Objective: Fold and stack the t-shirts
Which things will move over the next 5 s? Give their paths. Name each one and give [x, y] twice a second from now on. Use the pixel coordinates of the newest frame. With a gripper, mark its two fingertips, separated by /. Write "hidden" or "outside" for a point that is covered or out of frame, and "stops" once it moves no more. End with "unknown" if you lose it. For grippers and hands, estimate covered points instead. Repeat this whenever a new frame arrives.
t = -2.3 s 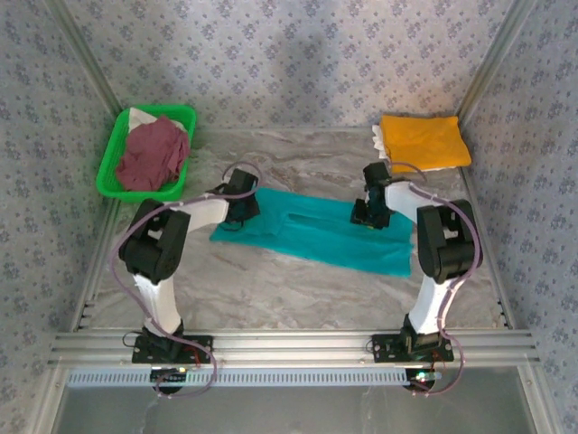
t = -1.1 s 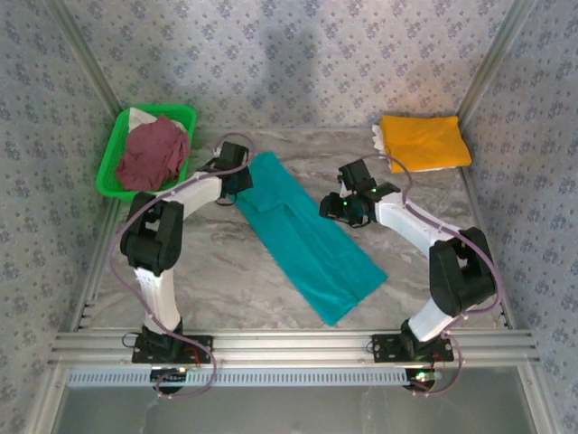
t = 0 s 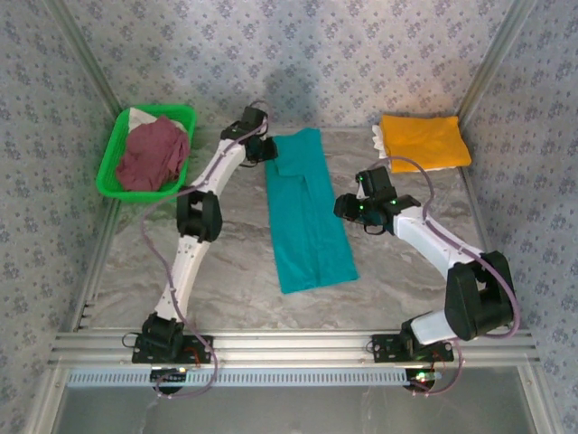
teal t-shirt: [308, 213] [308, 213] [305, 211] [296, 202] [294, 199] stops
robot's left gripper: [269, 155]/[273, 154] [277, 192]/[277, 192] [275, 212]/[275, 212] [264, 196]/[264, 196] [244, 202]/[252, 199] [245, 255]/[253, 252] [252, 265]/[259, 263] [254, 266]/[260, 264] [255, 265]/[259, 264] [258, 263]/[260, 263] [261, 255]/[261, 255]
robot's right gripper: [338, 208]/[351, 212] [333, 215]/[335, 215] [324, 218]/[324, 218] [309, 208]/[313, 208] [315, 209]/[329, 212] [328, 252]/[342, 257] [325, 255]/[338, 261] [322, 261]/[332, 265] [323, 262]/[329, 264] [319, 264]/[320, 264] [320, 263]/[321, 263]

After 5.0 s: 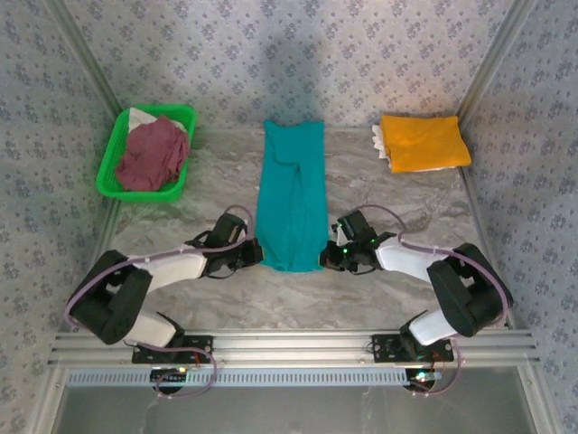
teal t-shirt: [293, 198] [291, 198] [290, 197] [289, 194] [289, 187] stops
robot's left gripper: [262, 255]/[262, 255] [249, 274]/[249, 274] [246, 269]/[246, 269] [249, 231]/[249, 231] [255, 193]/[255, 193] [252, 164]/[264, 163] [261, 191]/[268, 191] [264, 174]/[270, 173] [251, 170]/[259, 169] [266, 192]/[268, 191] [262, 222]/[264, 222]
robot's right gripper: [320, 263]/[321, 263] [320, 273]/[321, 274] [323, 276]/[323, 276] [320, 234]/[321, 234] [321, 199]/[321, 199] [315, 168]/[322, 170] [311, 198]/[312, 198] [307, 185]/[308, 185] [308, 180]/[310, 181] [305, 202]/[306, 202] [317, 223]/[317, 223]

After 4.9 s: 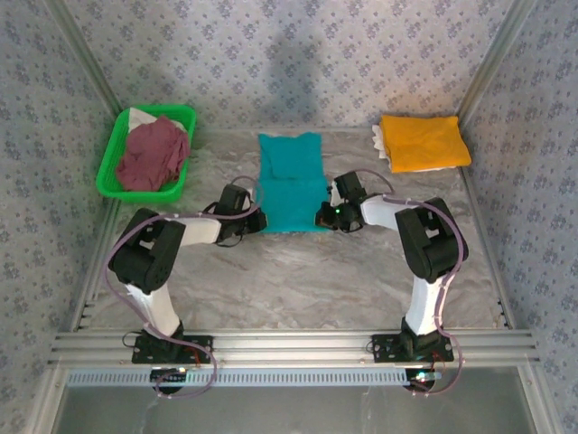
teal t-shirt: [292, 184] [289, 200] [288, 203] [288, 203] [288, 202] [288, 201] [288, 209] [289, 223] [290, 235] [290, 220] [290, 205]
robot's left gripper: [263, 221]/[265, 221] [251, 237]/[253, 236] [241, 241]/[250, 237] [244, 246]/[254, 243] [246, 245]/[249, 244] [252, 243]/[252, 243] [251, 243]/[251, 243] [246, 258]/[246, 258] [243, 276]/[243, 276] [247, 236]/[247, 236] [250, 194]/[250, 194]
robot's right gripper: [317, 223]/[317, 223] [312, 240]/[312, 240] [314, 228]/[319, 229] [314, 229]/[321, 231] [321, 237]/[330, 239] [317, 242]/[328, 246] [321, 243]/[322, 243] [325, 261]/[326, 261] [329, 282]/[329, 282] [328, 240]/[328, 241] [329, 202]/[329, 202]

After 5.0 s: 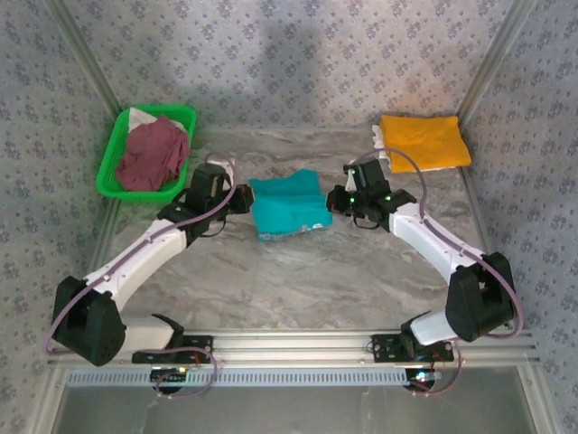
teal t-shirt: [290, 205] [289, 199] [288, 193] [288, 193] [290, 210] [289, 231] [289, 231] [289, 231] [290, 229] [312, 210] [359, 169]
robot's left gripper: [250, 193]/[250, 193] [246, 176]/[246, 176] [234, 155]/[245, 151] [265, 187]/[272, 185] [264, 217]/[270, 215] [251, 208]/[258, 207] [255, 223]/[262, 223] [254, 229]/[260, 228] [249, 228]/[263, 226] [217, 200]/[247, 195] [217, 201]/[248, 200]
robot's right gripper: [329, 202]/[329, 202] [325, 181]/[325, 181] [305, 147]/[310, 150] [296, 177]/[299, 178] [299, 211]/[302, 212] [303, 211]/[315, 216] [316, 222]/[334, 228] [311, 229]/[326, 234] [318, 228]/[318, 228] [331, 203]/[332, 203] [375, 150]/[376, 150]

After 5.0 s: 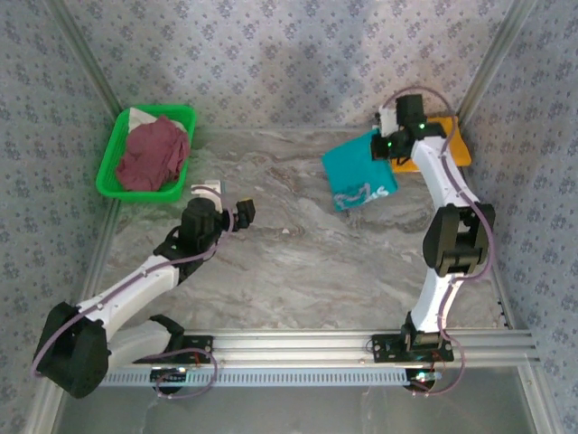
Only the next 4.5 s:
teal t-shirt: [359, 169] [397, 138] [406, 129] [416, 125] [418, 133] stops
robot's left gripper: [217, 201]/[248, 200] [218, 203]/[248, 202] [217, 204]/[248, 204] [218, 207]/[249, 207] [219, 209]/[249, 209] [216, 204]/[247, 204] [193, 203]/[227, 204] [153, 219]/[186, 213] [158, 220]/[190, 214] [160, 205]/[191, 201]
robot's right gripper: [374, 151]/[375, 151] [408, 118]/[409, 118] [419, 106]/[419, 106] [433, 113]/[434, 113] [431, 123]/[453, 117] [437, 122]/[469, 117] [413, 145]/[448, 146] [390, 217]/[424, 219] [389, 209]/[421, 211] [385, 207]/[415, 208]

